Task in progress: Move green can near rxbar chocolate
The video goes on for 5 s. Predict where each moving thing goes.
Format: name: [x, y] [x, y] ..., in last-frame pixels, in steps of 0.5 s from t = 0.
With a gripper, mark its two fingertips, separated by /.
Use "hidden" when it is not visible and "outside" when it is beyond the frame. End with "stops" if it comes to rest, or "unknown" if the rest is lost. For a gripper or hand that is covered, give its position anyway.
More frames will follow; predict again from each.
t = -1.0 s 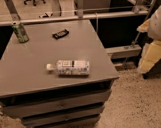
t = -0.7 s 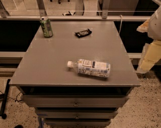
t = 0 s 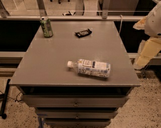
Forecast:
robot gripper: [136, 67]/[134, 27] [115, 56]/[115, 21] [94, 45]/[97, 16] [75, 42]/[81, 14] [68, 41]/[76, 14] [62, 43]/[71, 16] [58, 44]/[67, 19] [53, 42]/[61, 19] [48, 39]/[57, 18] [44, 35]/[53, 17] [43, 31]/[49, 19]

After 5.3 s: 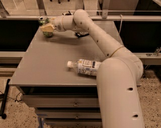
green can: [46, 26] [58, 28] [69, 29] [87, 32] [96, 34] [97, 32] [97, 28] [97, 24] [97, 25] [96, 28] [96, 28]
robot gripper: [42, 28]/[47, 20] [53, 30]/[58, 21] [64, 31]/[68, 23] [81, 34]/[86, 26] [90, 36]/[96, 27] [91, 34]/[97, 25] [92, 30]/[97, 22] [92, 26]/[97, 19] [92, 27]/[97, 20] [91, 29]/[96, 22] [92, 29]/[97, 23]

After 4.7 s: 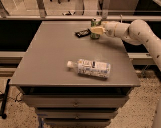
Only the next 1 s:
robot gripper: [91, 30]/[96, 23] [91, 30]/[97, 22] [88, 33]/[100, 21]

